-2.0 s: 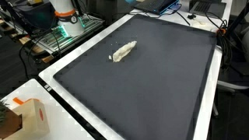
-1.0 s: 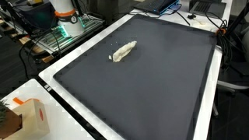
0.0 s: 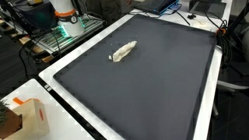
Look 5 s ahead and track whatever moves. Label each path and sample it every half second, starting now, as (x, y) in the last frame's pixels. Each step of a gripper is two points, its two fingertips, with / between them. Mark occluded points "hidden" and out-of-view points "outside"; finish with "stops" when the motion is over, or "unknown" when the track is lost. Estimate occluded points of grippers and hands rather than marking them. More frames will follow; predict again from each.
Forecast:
blue plastic scoop: hidden hidden hidden hidden hidden (142, 2) (145, 11) (146, 19) (144, 26) (142, 34) (137, 25)
gripper: outside outside outside outside outside outside (142, 4)/outside (139, 23)/(143, 13) (134, 35)/(139, 27) (134, 35)/(140, 27) (134, 28)/(140, 19)

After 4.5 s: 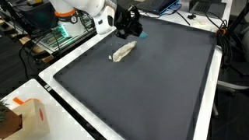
blue plastic scoop: (142, 34) (136, 24) (131, 15) (126, 7) (118, 12) (107, 20) (107, 35) (106, 51) (103, 58) (102, 60) (104, 60)
gripper: (134, 34)/(140, 26) (134, 27)/(139, 18) (128, 12)/(134, 3) (122, 4)/outside (114, 6)/(123, 2) (104, 11)/(114, 11) (104, 22)/(114, 24) (109, 40)/(119, 42) (103, 49)/(113, 52) (104, 51)/(112, 54) (107, 52)/(114, 54)

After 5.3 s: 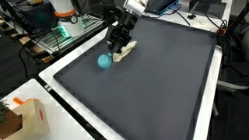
blue plastic scoop: (106, 59) (109, 57) (111, 51) (113, 37) (115, 23) (117, 16) (118, 9) (122, 9) (128, 13) (136, 17) (138, 18)
gripper: (110, 51)/(116, 53) (114, 49)/(119, 50) (116, 42)/(121, 44) (117, 28)/(121, 28) (117, 12)/(122, 11) (119, 3)/(123, 0) outside outside (129, 10)/(131, 4) (133, 15)/(134, 6) (134, 15)/(135, 5)

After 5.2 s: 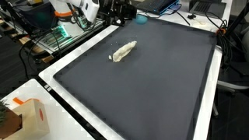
blue plastic scoop: (139, 19) (135, 31) (132, 36) (131, 38) (131, 41) (131, 43) stops
gripper: (132, 20)/(134, 10) (127, 32)/(131, 23) (124, 37)/(128, 29) (124, 39)/(128, 31) (123, 42)/(127, 35) (122, 45)/(126, 39) (122, 47)/(126, 40) stops

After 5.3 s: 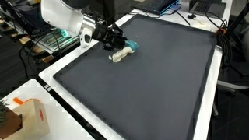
blue plastic scoop: (130, 44) (131, 42) (130, 36) (129, 30) (124, 23) (121, 14) (120, 10) (119, 9) (115, 10) (106, 11) (101, 13)
gripper: (122, 46)/(126, 40) (122, 44)/(127, 36) (125, 36)/(129, 28) (124, 26)/(130, 19) (118, 17)/(125, 11) (116, 4)/(124, 1) outside outside outside outside outside/(110, 3)

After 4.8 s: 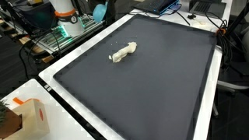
blue plastic scoop: (101, 11) (102, 16) (104, 21) (106, 25) (114, 28) (121, 30) (130, 30) (138, 28) (146, 25) (147, 24) (144, 23)
gripper: outside/(113, 2) outside/(109, 9) (107, 8)/(115, 18) (112, 13)/(119, 22) (119, 16)/(125, 24) (128, 17)/(133, 25) (136, 17)/(139, 24) (144, 15)/(145, 21) (150, 11)/(151, 15) (149, 12)/(151, 12) (143, 14)/(146, 11)

